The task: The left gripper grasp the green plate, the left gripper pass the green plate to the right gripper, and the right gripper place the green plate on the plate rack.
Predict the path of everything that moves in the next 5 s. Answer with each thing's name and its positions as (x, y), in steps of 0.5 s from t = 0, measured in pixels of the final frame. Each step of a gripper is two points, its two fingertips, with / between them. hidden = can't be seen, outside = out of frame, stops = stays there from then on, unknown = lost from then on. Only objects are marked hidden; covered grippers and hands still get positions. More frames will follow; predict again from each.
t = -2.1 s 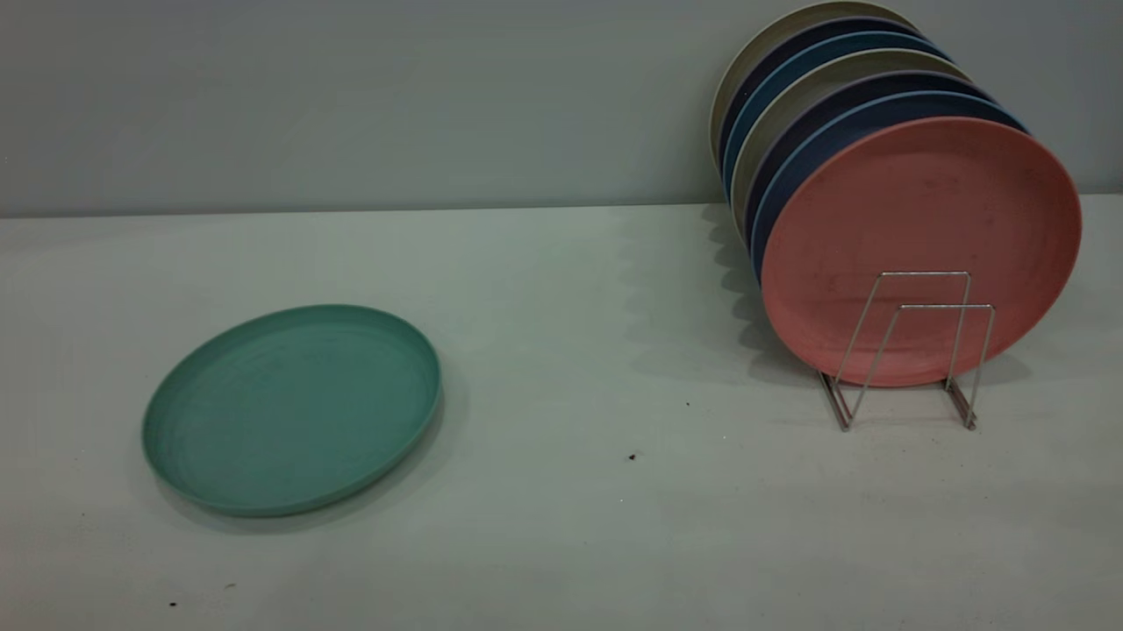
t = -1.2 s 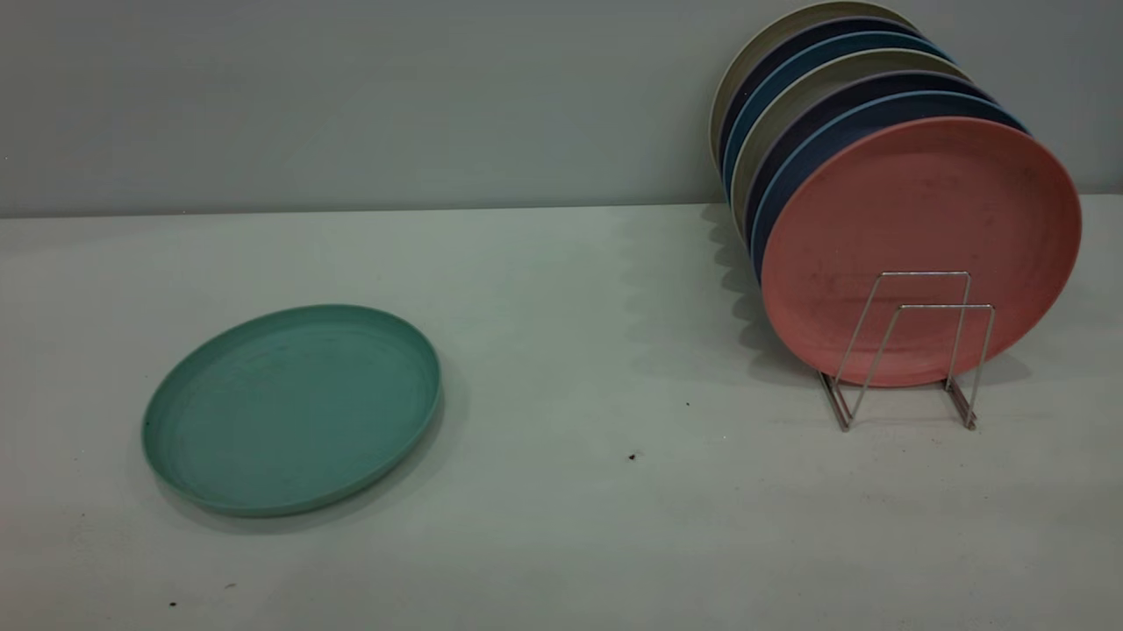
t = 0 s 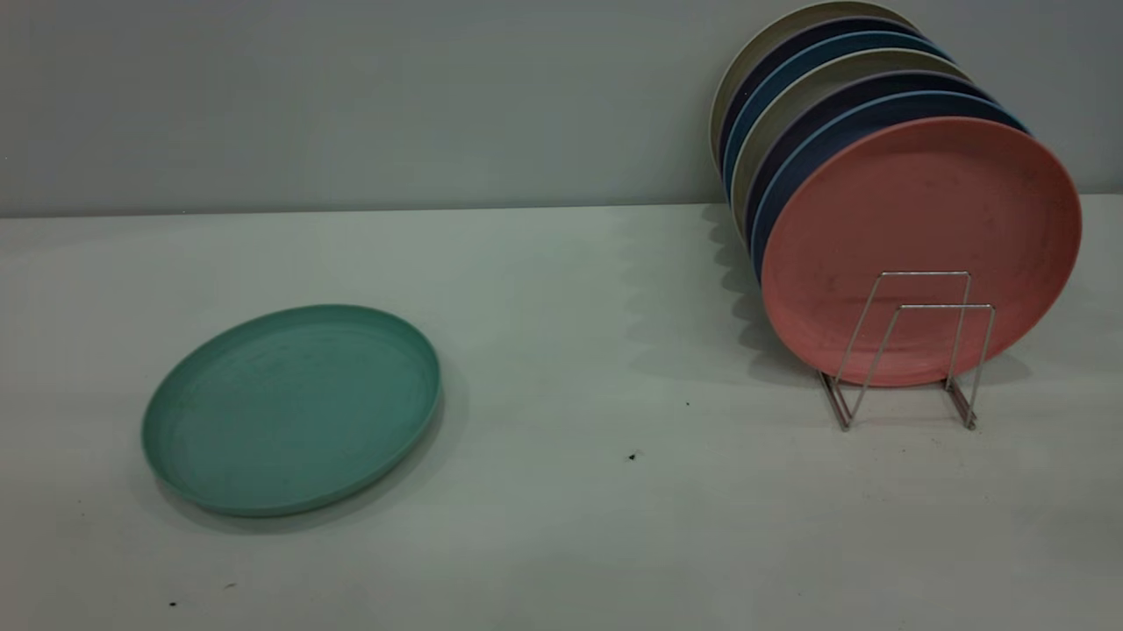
green plate: (291, 410) (291, 410) (291, 410) (292, 410) (296, 409) (312, 397) (359, 359) (428, 305) (493, 303) (529, 298) (607, 267)
robot's left gripper: outside outside outside/(77, 221) (62, 339)/(138, 324) (137, 428)/(203, 408) (187, 425)/(202, 420) (225, 366)/(226, 366) (307, 308)/(308, 307) (378, 319)/(379, 318) (414, 316)/(416, 315) (409, 327)/(436, 304)
robot's right gripper: outside outside (901, 143)/(954, 145) (653, 241)/(710, 247) (648, 273)/(704, 277) (648, 268)/(705, 278) (660, 260)/(708, 288) (603, 236)/(646, 268) (613, 240)/(654, 271) (626, 251)/(645, 264) (649, 263)/(657, 269)

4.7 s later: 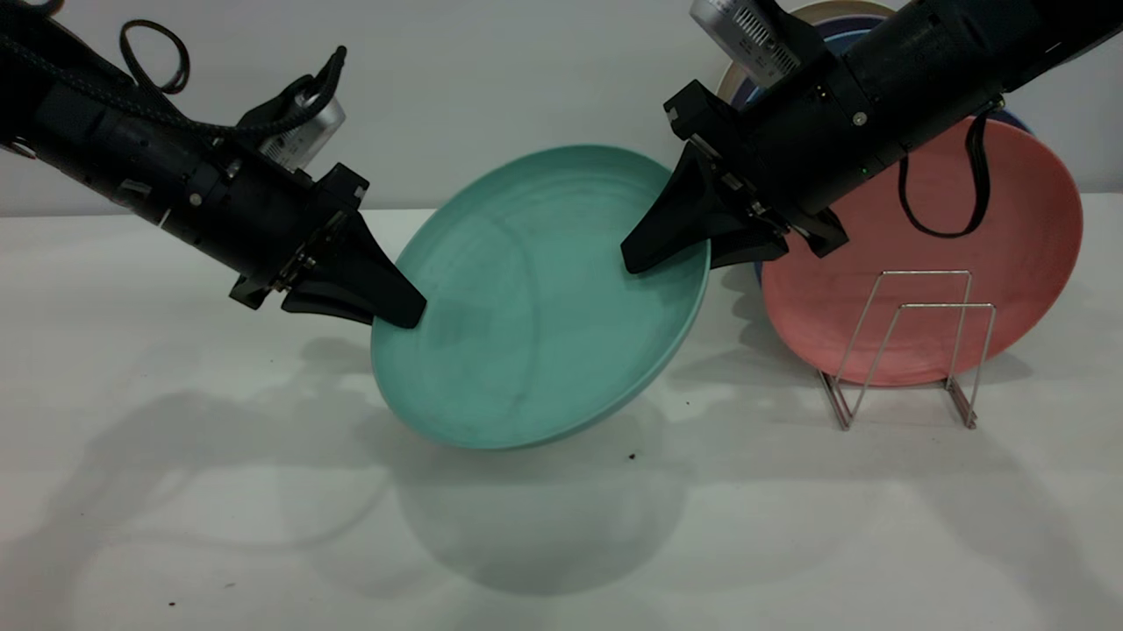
green plate: (540, 296) (645, 250) (749, 204) (854, 158) (947, 95) (954, 100) (952, 106) (956, 100) (961, 110) (959, 149) (955, 191)
robot's left gripper: (413, 316)/(416, 314) (402, 333)/(439, 295) (380, 261)/(408, 219) (344, 239)/(370, 196) stops
robot's right gripper: (633, 257)/(647, 267) (684, 253)/(691, 258) (723, 241)/(729, 243) (889, 52)/(888, 43) outside outside (1008, 41)/(1009, 33) outside (1043, 3)/outside (1026, 57)/(1028, 47) (1019, 78)/(1021, 65)

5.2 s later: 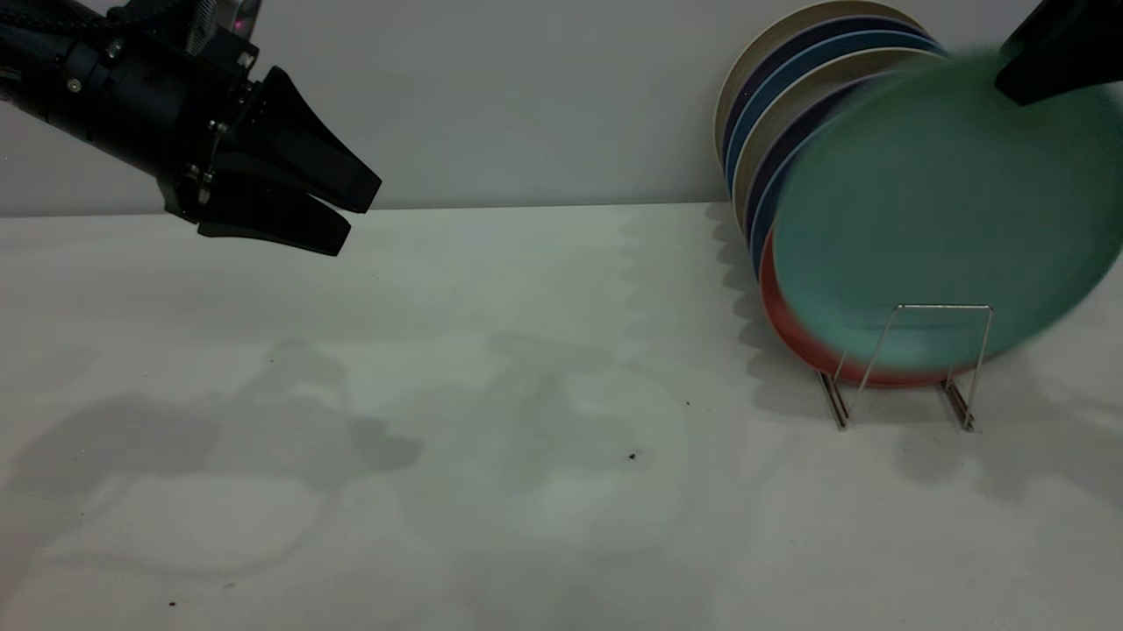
green plate: (953, 212) (947, 286) stops
robot's left gripper: (342, 238)/(369, 196) (343, 236)/(369, 191) outside outside outside outside outside outside outside outside outside
robot's right gripper: (1011, 92)/(1015, 67) (951, 64)/(956, 37) outside outside outside outside outside outside outside outside outside

